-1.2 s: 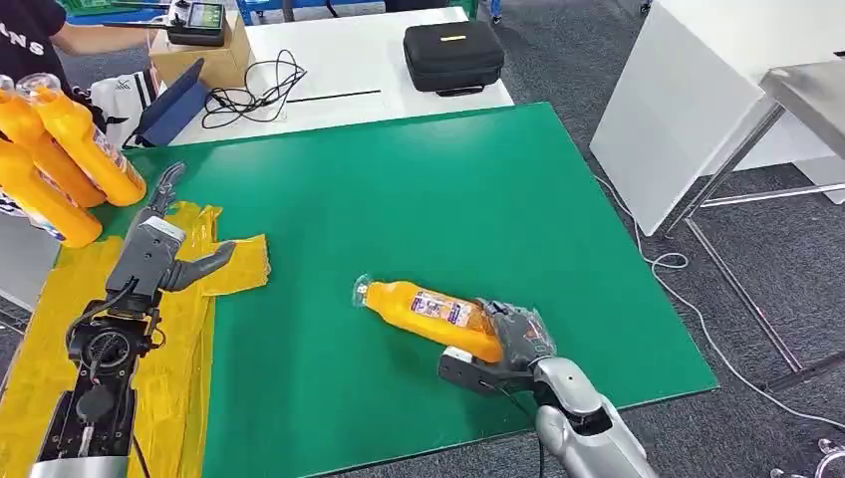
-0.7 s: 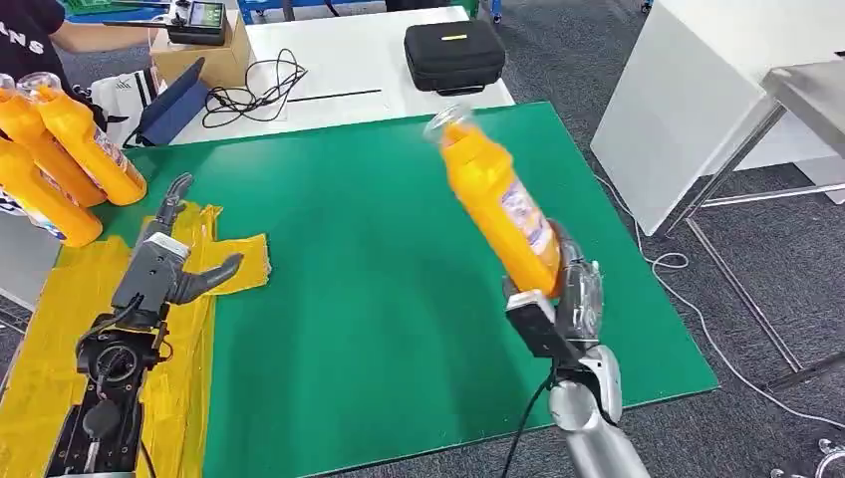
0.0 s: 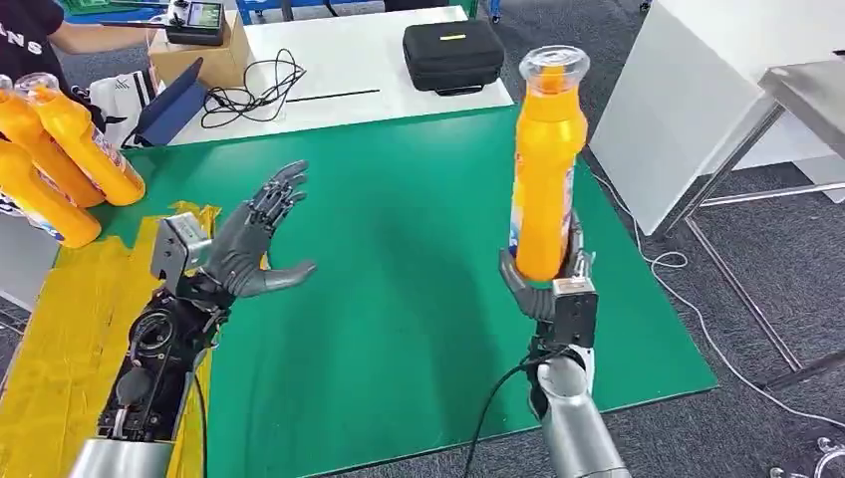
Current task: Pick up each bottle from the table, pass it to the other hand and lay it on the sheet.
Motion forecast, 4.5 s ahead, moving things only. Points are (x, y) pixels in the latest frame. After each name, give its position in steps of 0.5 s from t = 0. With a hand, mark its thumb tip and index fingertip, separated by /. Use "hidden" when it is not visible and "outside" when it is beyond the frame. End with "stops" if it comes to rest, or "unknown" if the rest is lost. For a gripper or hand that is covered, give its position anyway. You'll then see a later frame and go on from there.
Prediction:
orange juice bottle: (547, 172) (417, 181) (346, 221) (317, 235) (307, 237) (284, 216) (236, 196) (173, 180) (159, 231) (158, 263)
left robot hand: (314, 267)/(306, 162) (366, 285)/(372, 178) (361, 277)/(365, 175) (350, 276)/(357, 181) (343, 273)/(343, 209) (325, 249)/(312, 186) (267, 225)/(251, 163) (185, 206)/(172, 145) (166, 251)/(161, 199) (165, 278)/(163, 235)
right robot hand: (503, 252)/(573, 211) (419, 261)/(461, 198) (366, 294)/(394, 224) (344, 305)/(368, 235) (335, 307)/(357, 236) (344, 309)/(380, 219) (405, 306)/(456, 193) (500, 299)/(563, 165) (522, 273)/(591, 150) (522, 256)/(592, 146)

